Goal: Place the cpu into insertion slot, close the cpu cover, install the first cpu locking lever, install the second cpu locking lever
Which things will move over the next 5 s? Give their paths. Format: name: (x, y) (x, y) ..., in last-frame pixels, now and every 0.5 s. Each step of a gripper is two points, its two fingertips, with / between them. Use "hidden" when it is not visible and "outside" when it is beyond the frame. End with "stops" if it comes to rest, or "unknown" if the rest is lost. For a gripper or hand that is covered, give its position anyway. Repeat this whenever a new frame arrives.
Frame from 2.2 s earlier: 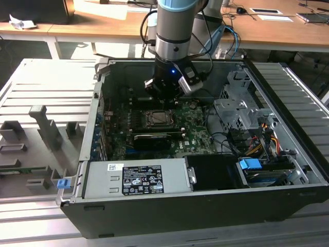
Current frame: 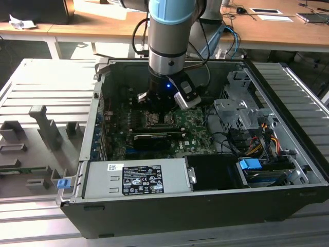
metal CPU locking lever: (165, 121) (162, 122) (161, 123) (160, 125) (159, 126) stops
gripper: (162, 123)/(161, 123) (156, 125)/(155, 125) (151, 127)/(151, 127) (151, 130)/(151, 130) (149, 130)/(149, 130) (147, 129)/(147, 129) (146, 129)/(145, 129) (145, 129)/(144, 129) (144, 129)/(144, 129) stops

